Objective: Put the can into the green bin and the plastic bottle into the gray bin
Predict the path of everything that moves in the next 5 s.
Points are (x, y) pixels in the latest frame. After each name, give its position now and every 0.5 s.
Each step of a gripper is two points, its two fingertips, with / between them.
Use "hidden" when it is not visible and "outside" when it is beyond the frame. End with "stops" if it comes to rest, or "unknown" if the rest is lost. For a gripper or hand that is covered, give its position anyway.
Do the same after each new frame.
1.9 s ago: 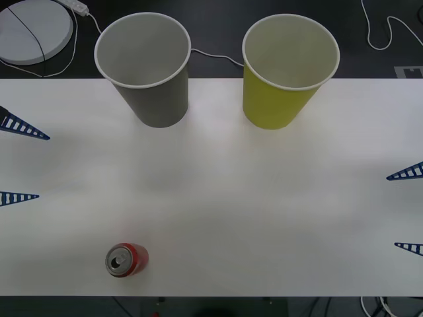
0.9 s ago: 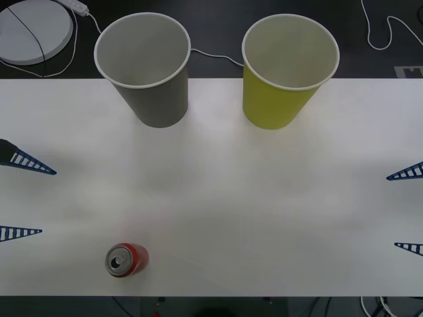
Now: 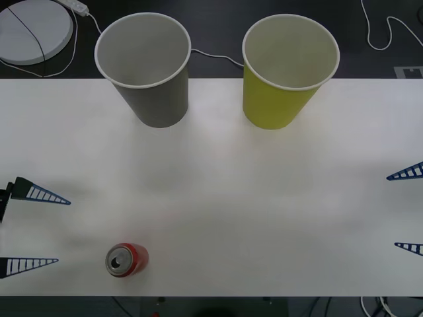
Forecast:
red soda can: (127, 260) (127, 260) (127, 260) (127, 260) (127, 260) (127, 260) (127, 260) (132, 256) (132, 252) (122, 241) (97, 222)
robot's left gripper: (56, 258)/(69, 206) (62, 268)/(73, 216) (74, 278)/(83, 227) (89, 291)/(96, 239) (109, 288)/(111, 238) (133, 283)/(130, 234) (148, 280)/(143, 232) (151, 269)/(147, 240) (149, 260)/(147, 248) (139, 248)/(138, 236) (114, 227)/(114, 216)

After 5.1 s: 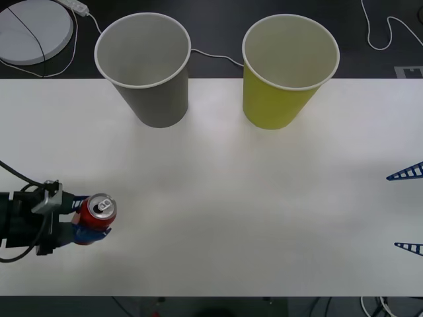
red soda can: (93, 219) (82, 193) (85, 147) (126, 116) (157, 79) (223, 40) (290, 12) (325, 3) (313, 3) (294, 57) (278, 92)
robot's left gripper: (111, 224)/(111, 213) (102, 199)/(101, 187) (107, 155)/(104, 144) (149, 126)/(146, 115) (177, 93)/(174, 82) (240, 51)/(234, 41) (306, 21)/(298, 12) (343, 8)/outside (328, 8)/(318, 1) (339, 22)/outside (327, 23)/outside

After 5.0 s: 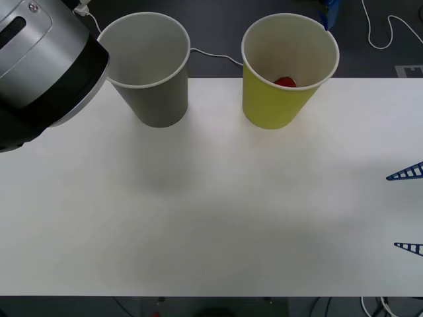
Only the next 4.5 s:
robot's left gripper: (327, 23)/outside (274, 14)/outside (199, 29)/outside (119, 79)/(116, 36) (63, 124)/(66, 76) (32, 156)/(37, 104) (17, 173)/(23, 119) (17, 193)/(27, 138) (12, 209)/(26, 156) (8, 211)/(23, 158)

